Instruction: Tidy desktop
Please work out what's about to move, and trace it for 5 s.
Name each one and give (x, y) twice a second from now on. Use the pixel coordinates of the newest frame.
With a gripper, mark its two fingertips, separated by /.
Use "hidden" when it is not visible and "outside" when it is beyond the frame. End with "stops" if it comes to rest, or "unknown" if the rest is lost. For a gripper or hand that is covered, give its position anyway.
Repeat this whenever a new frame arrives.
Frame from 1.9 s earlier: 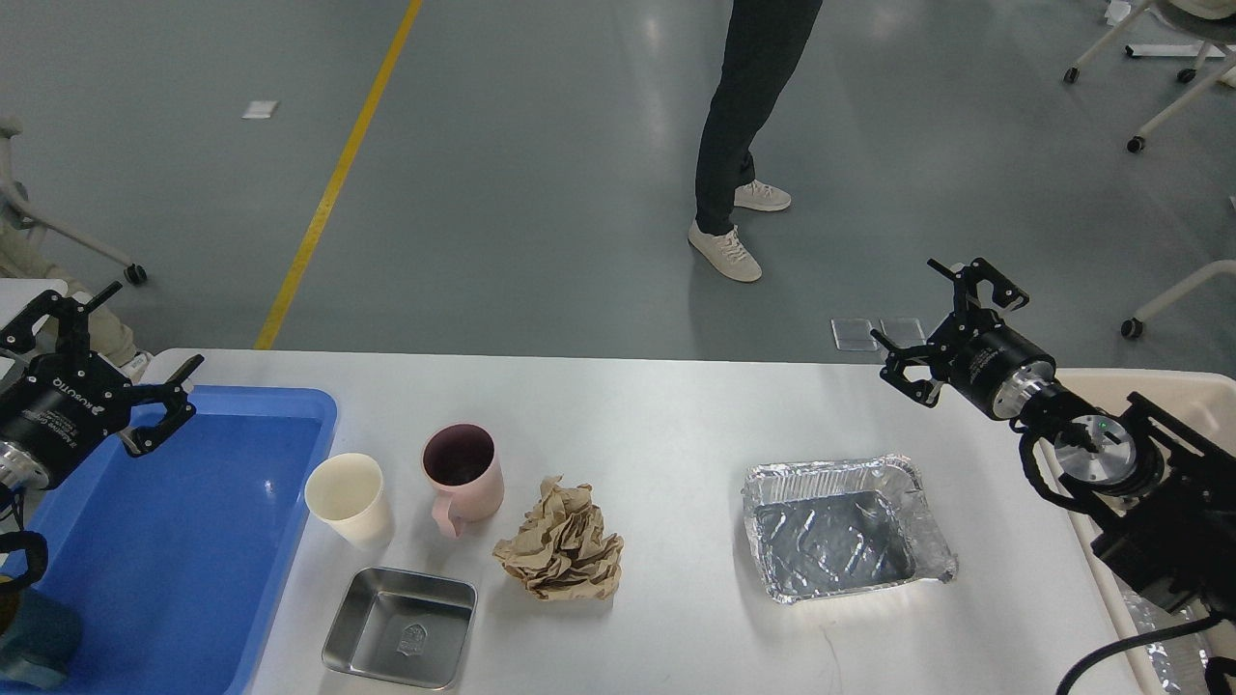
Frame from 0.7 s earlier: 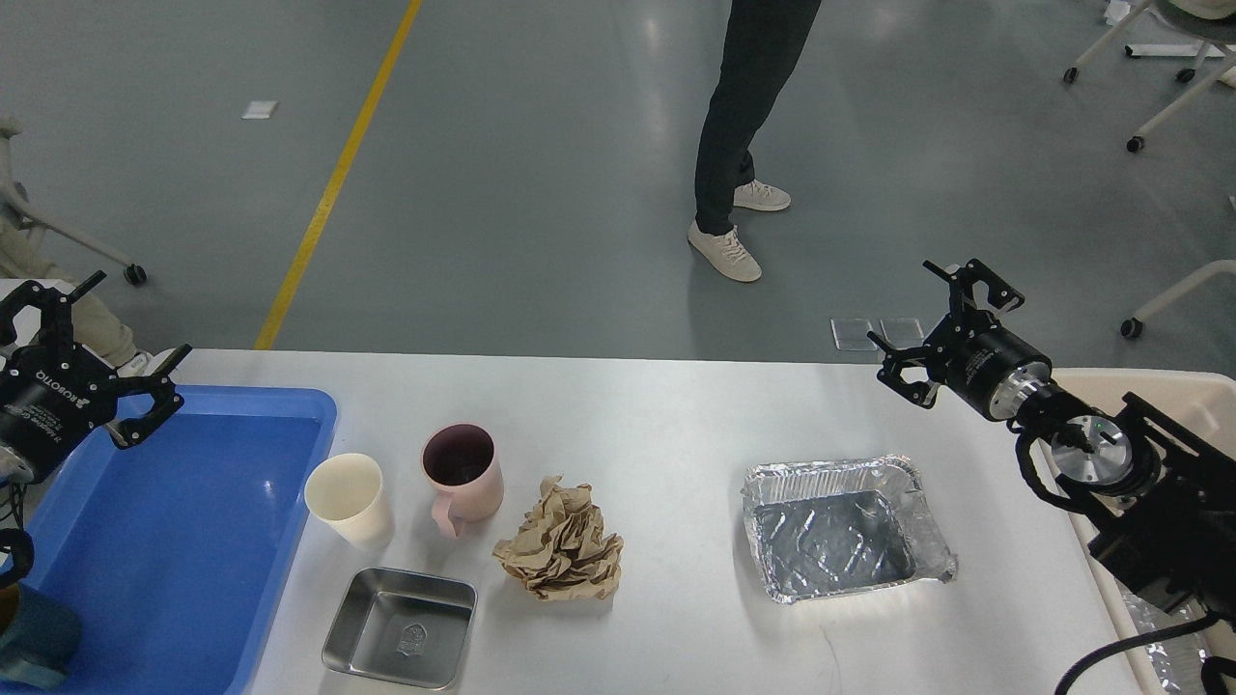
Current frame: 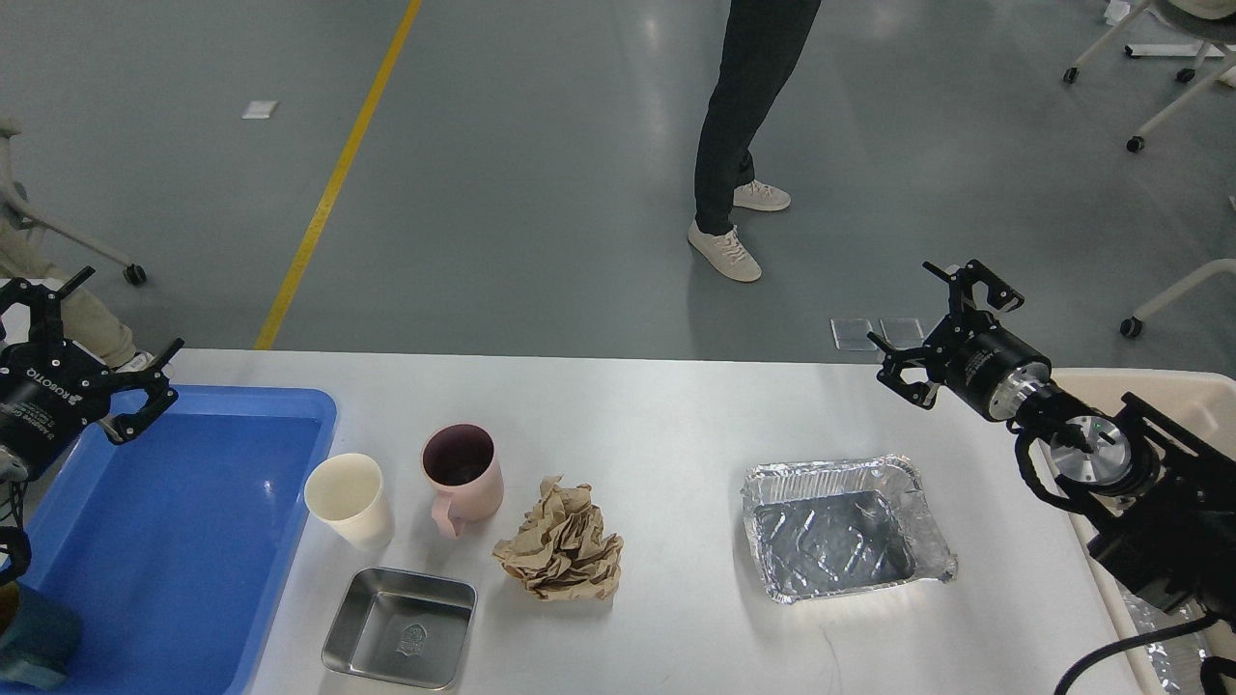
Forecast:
robot's left gripper: (97, 271)/(177, 336) (95, 273)/(175, 338) (85, 331)/(142, 405) outside outside outside outside outside (88, 305)/(10, 344) (271, 332)/(191, 329) (363, 382)/(295, 380)
robot's right gripper: (919, 262)/(869, 326) (914, 264)/(865, 327) (900, 266)/(851, 330) (875, 268)/(828, 332) (870, 263)/(823, 329) (887, 268)/(840, 333) (884, 265)/(837, 330) (869, 249)/(821, 316) (860, 252)/(816, 320) (848, 250)/(805, 319) (833, 256)/(792, 325)

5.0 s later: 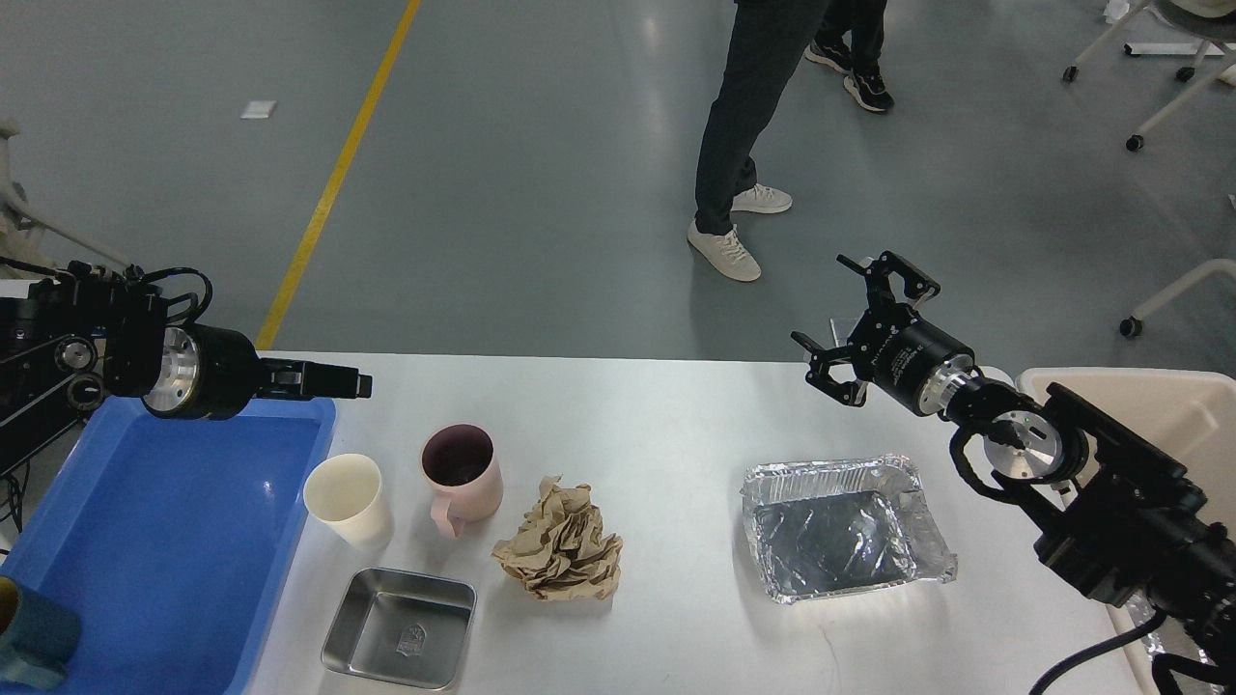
pink mug: (463, 477) (463, 477) (463, 477) (463, 477) (463, 477) (463, 477) (463, 477) (463, 477) (444, 482) (444, 461) (494, 400)
robot's left gripper: (364, 381)/(296, 379) (411, 384)/(346, 363) (430, 422)/(370, 389) (431, 449)/(373, 413) (454, 459)/(399, 422) (451, 451)/(397, 413) (441, 452)/(393, 418) (450, 451)/(432, 437) (424, 458)/(422, 457) (417, 438)/(416, 438) (483, 376)/(482, 375)

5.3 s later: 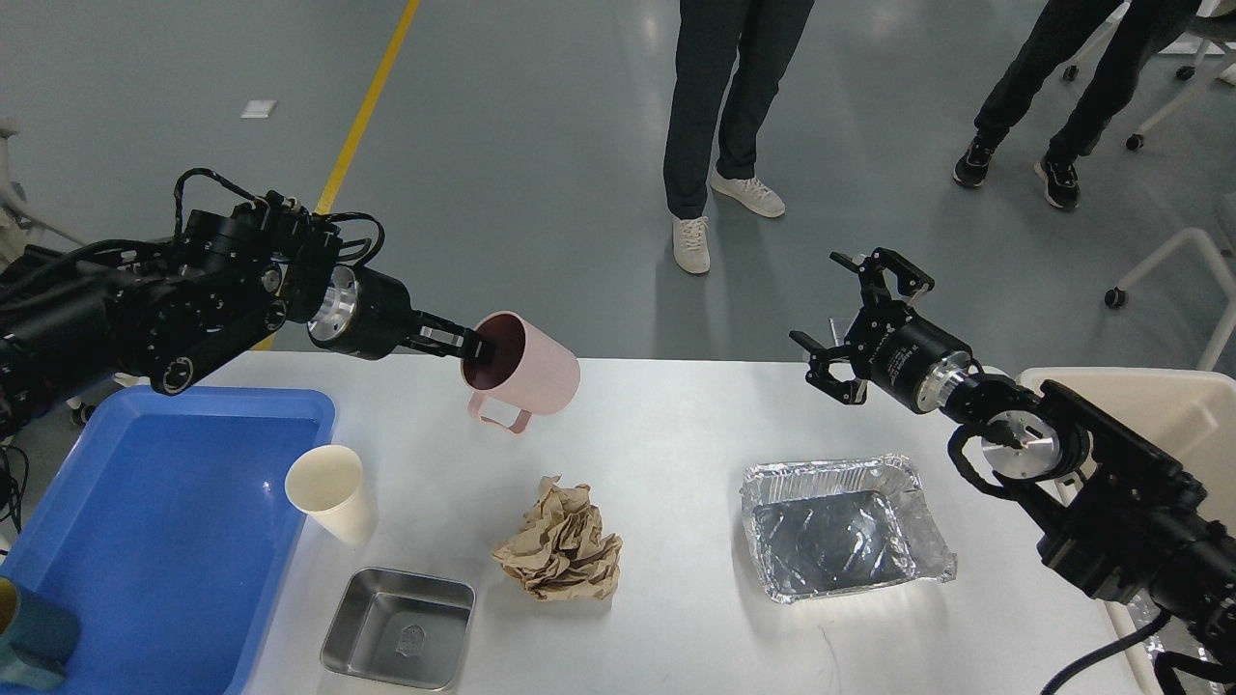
pink mug: (519, 369) (405, 385) (258, 410) (122, 465) (53, 573) (81, 599) (133, 614) (166, 606) stops
robot's left gripper: (493, 349)/(491, 349) (366, 305)/(364, 304) (182, 325)/(180, 325) (88, 435)/(86, 433) (18, 546)/(16, 544) (80, 561)/(78, 559) (110, 585)/(102, 578) (129, 589)/(93, 566) (199, 391)/(136, 415) (183, 369)/(135, 430) (56, 417)/(7, 495)

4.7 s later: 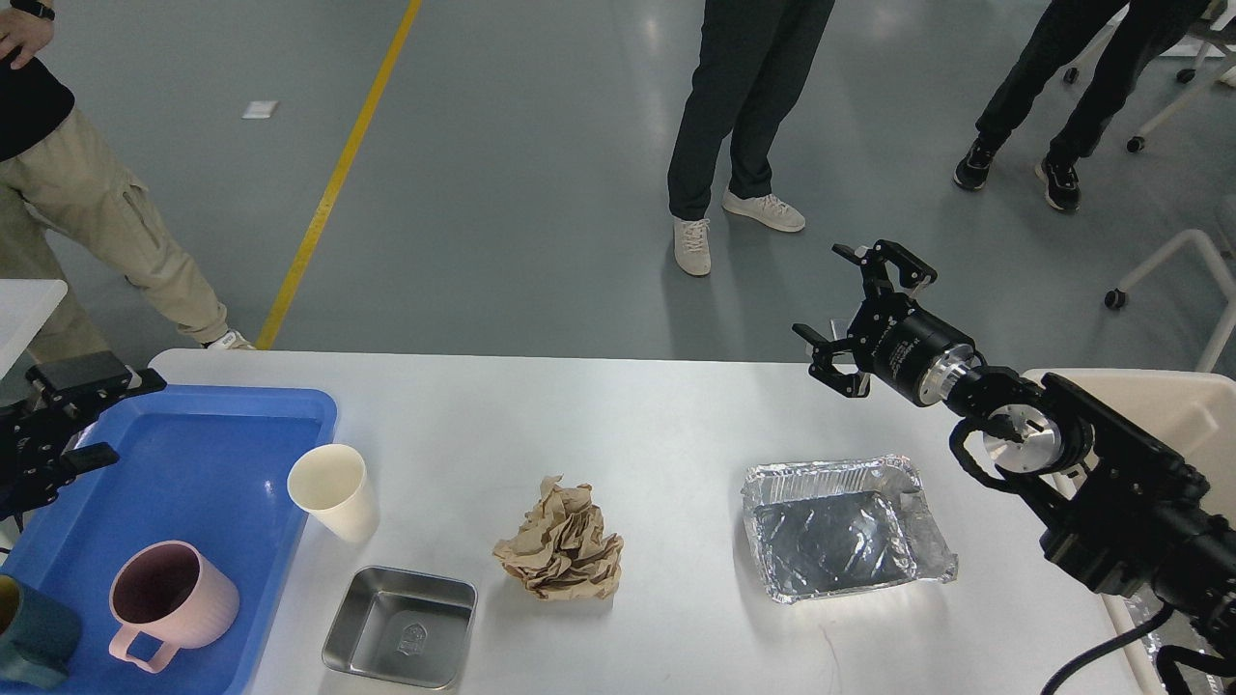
stainless steel tray: (400, 627) (400, 627) (400, 627) (400, 627) (400, 627) (400, 627) (400, 627) (400, 627) (400, 627) (391, 638) (382, 646)
robot's left gripper: (141, 393)/(96, 463) (50, 418)/(7, 501) (125, 451)/(57, 505) (248, 501)/(173, 498) (308, 530)/(241, 509) (370, 582)/(312, 548) (369, 605)/(314, 569) (369, 603)/(323, 571) (368, 595)/(331, 570) (367, 596)/(361, 592) (362, 602)/(362, 601)

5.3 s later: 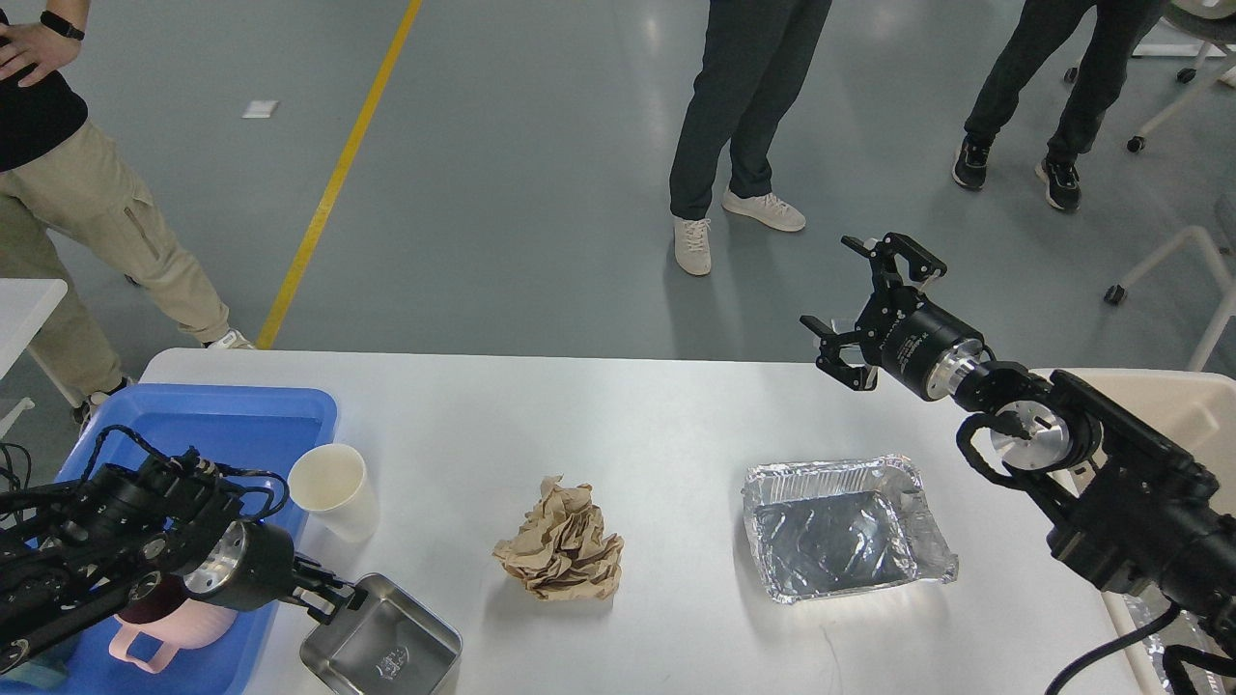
stainless steel tray: (380, 645) (364, 578) (330, 506) (160, 455) (17, 423) (66, 441) (87, 470) (126, 477) (174, 488) stops
robot's left gripper: (364, 592)/(364, 592) (359, 532)/(358, 531) (297, 449)/(295, 448) (105, 385)/(103, 385) outside (10, 419)/(6, 419) (25, 450)/(22, 450) (63, 457)/(55, 458) (135, 461)/(99, 467) (202, 385)/(162, 420) (236, 270)/(224, 323)

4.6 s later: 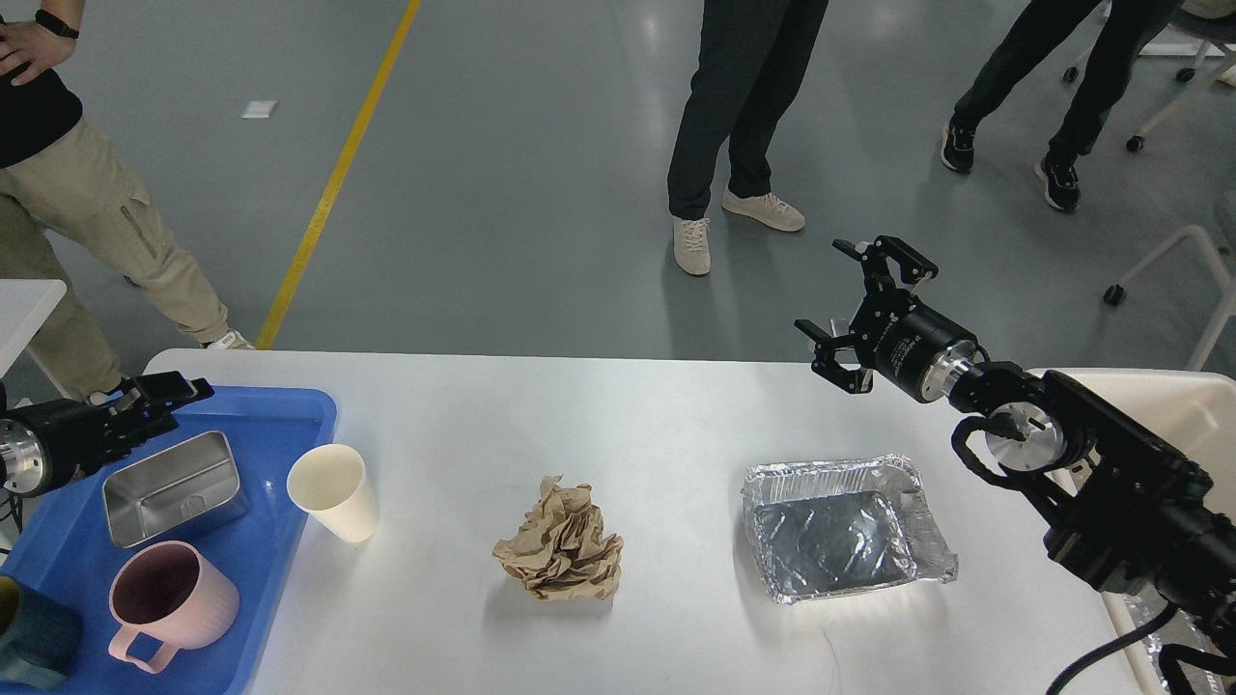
robot's left gripper: (221, 372)/(179, 413) (236, 272)/(225, 324) (165, 264)/(188, 333) (141, 263)/(175, 333) (126, 245)/(195, 311) (163, 252)/(237, 314) (160, 292)/(239, 346) (170, 300)/(246, 356) (173, 282)/(249, 339) (180, 280)/(254, 337) (189, 283)/(262, 340)
robot's right gripper: (830, 239)/(795, 312) (830, 246)/(800, 319) (834, 252)/(804, 324) (829, 252)/(799, 324) (831, 250)/(801, 323) (836, 249)/(806, 320) (880, 230)/(846, 301) (927, 246)/(909, 322) (1021, 382)/(1047, 445) (1180, 367)/(1224, 432) outside

